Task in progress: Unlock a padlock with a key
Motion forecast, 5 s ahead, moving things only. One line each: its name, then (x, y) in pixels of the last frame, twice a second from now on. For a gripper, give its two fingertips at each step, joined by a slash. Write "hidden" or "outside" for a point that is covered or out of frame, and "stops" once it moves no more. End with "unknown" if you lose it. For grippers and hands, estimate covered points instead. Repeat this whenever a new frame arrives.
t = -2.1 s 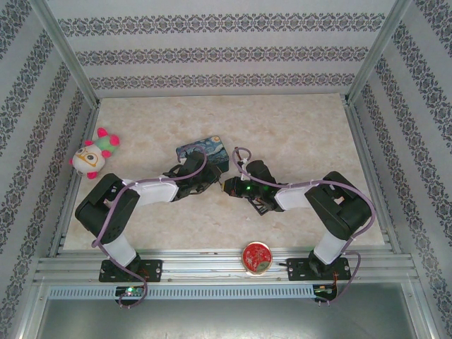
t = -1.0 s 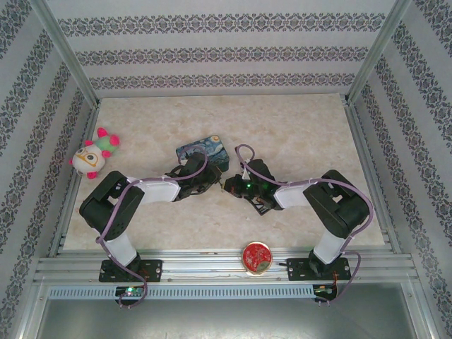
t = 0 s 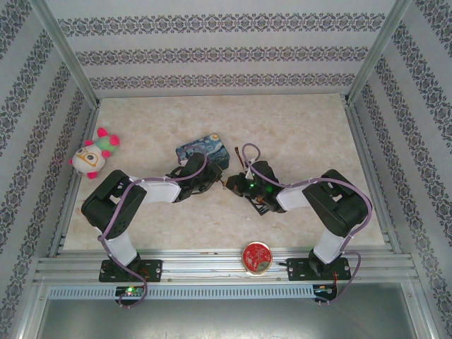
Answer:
small silver key: (223, 183) (225, 183) (227, 184) (226, 184) (223, 183) (221, 183) (222, 185) (227, 190) (230, 193) (226, 191) (226, 189)
robot's right gripper: (224, 181)/(224, 181) (226, 183)/(226, 183) (228, 182)/(228, 182) (226, 184)/(226, 184) (223, 183)/(223, 183) (219, 184)/(219, 184) (223, 184)/(223, 184) (230, 194)/(230, 194) (230, 191)/(230, 191) (225, 190)/(226, 190) (227, 188)/(227, 188)

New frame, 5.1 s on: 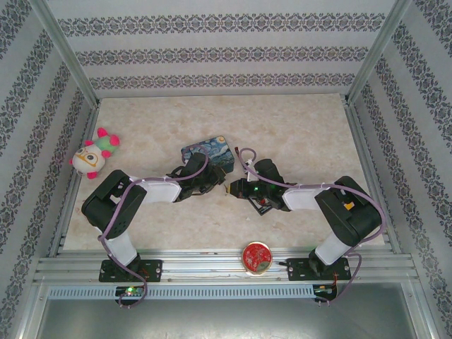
small silver key: (227, 189) (226, 187) (226, 186) (226, 185) (226, 184) (226, 184) (225, 184) (224, 183) (223, 182) stops
robot's right gripper: (227, 188)/(227, 188) (227, 185)/(227, 185) (226, 185)/(226, 185) (226, 185)/(226, 185) (227, 182)/(227, 182) (225, 181)/(225, 181) (225, 181)/(225, 181) (225, 179)/(225, 179) (222, 180)/(222, 180) (222, 177)/(222, 177) (227, 169)/(230, 169)

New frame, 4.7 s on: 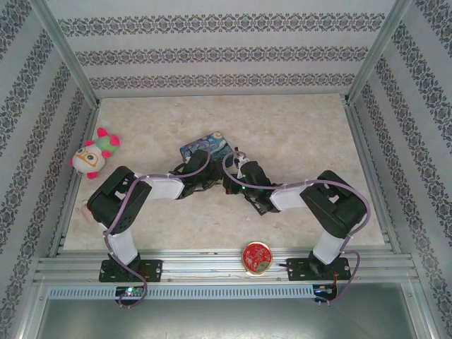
small black padlock: (220, 174) (218, 174) (211, 173) hidden hidden (211, 173) (211, 173) hidden hidden hidden hidden
robot's left gripper: (221, 174)/(225, 169) (213, 178)/(223, 170) (194, 167)/(212, 154) (159, 172)/(177, 158) (160, 175)/(178, 161) (160, 175)/(178, 160) (161, 175)/(179, 161) (162, 175)/(180, 160) stops
robot's right gripper: (223, 177)/(223, 177) (231, 172)/(236, 172) (219, 177)/(229, 176) (210, 179)/(222, 177) (217, 183)/(227, 181) (227, 193)/(239, 191) (222, 201)/(234, 200) (221, 200)/(233, 198) (221, 199)/(231, 196) (222, 197)/(230, 195) (224, 186)/(233, 184)

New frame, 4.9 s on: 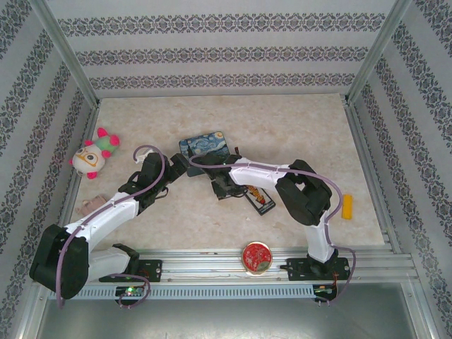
robot's left gripper: (165, 173)/(182, 159) (165, 174)/(182, 159) (165, 174)/(182, 159) (164, 173)/(182, 159) (165, 174)/(182, 159) (164, 173)/(182, 159) (165, 172)/(183, 159) (195, 157)/(213, 163) (221, 156)/(233, 171) (225, 151)/(234, 162) (227, 153)/(232, 159)
robot's right gripper: (222, 193)/(231, 191) (223, 179)/(232, 177) (222, 182)/(231, 179) (225, 182)/(232, 177) (227, 187)/(233, 182) (227, 186)/(229, 185) (226, 175)/(227, 175) (229, 153)/(229, 153) (227, 145)/(227, 145) stops

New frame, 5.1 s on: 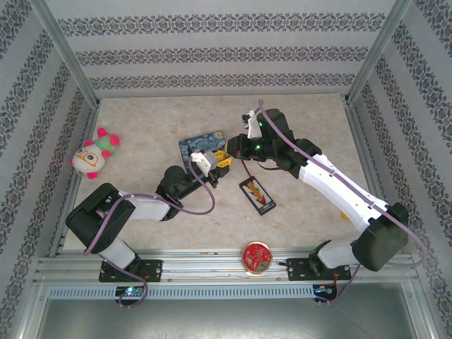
small silver key: (228, 155) (228, 155) (225, 156) (219, 176) (216, 180) (215, 180) (215, 180) (218, 164) (221, 148) (223, 145) (223, 144)
robot's left gripper: (228, 153)/(232, 158) (229, 155)/(229, 155) (223, 160)/(223, 160) (214, 181)/(214, 181) (213, 185)/(213, 185) (213, 185)/(213, 185) (212, 185)/(212, 185) (204, 161)/(211, 177) (207, 148)/(215, 153) (215, 140)/(219, 142) (218, 138)/(220, 140)
robot's right gripper: (225, 146)/(225, 146) (225, 146)/(225, 146) (236, 147)/(242, 143) (220, 170)/(222, 164) (213, 177)/(215, 172) (213, 178)/(214, 175) (214, 178)/(214, 178) (223, 169)/(223, 169) (225, 146)/(225, 146) (225, 142)/(225, 142) (224, 141)/(224, 141)

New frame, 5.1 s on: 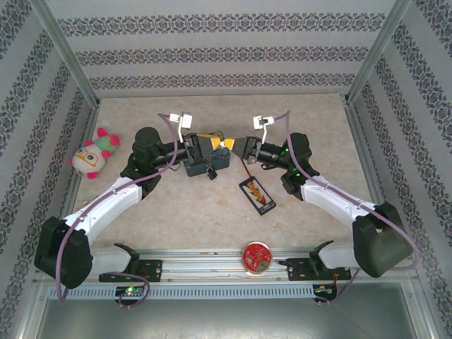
small silver key: (222, 144) (222, 144) (221, 148) (221, 151) (221, 152) (220, 152) (222, 155) (235, 174) (241, 177) stops
robot's left gripper: (218, 138)/(219, 139) (218, 140)/(218, 140) (219, 146)/(219, 146) (219, 147)/(220, 147) (220, 147)/(220, 148) (219, 148)/(219, 148) (207, 137)/(217, 143) (193, 165)/(215, 162) (201, 178)/(220, 174) (202, 167)/(218, 163) (202, 166)/(216, 163)
robot's right gripper: (224, 141)/(224, 141) (224, 141)/(224, 141) (225, 149)/(225, 147) (222, 154)/(222, 152) (222, 155)/(222, 154) (222, 155)/(222, 155) (226, 157)/(226, 157) (238, 175)/(238, 175) (242, 178)/(242, 178) (245, 177)/(245, 177) (246, 176)/(246, 176)

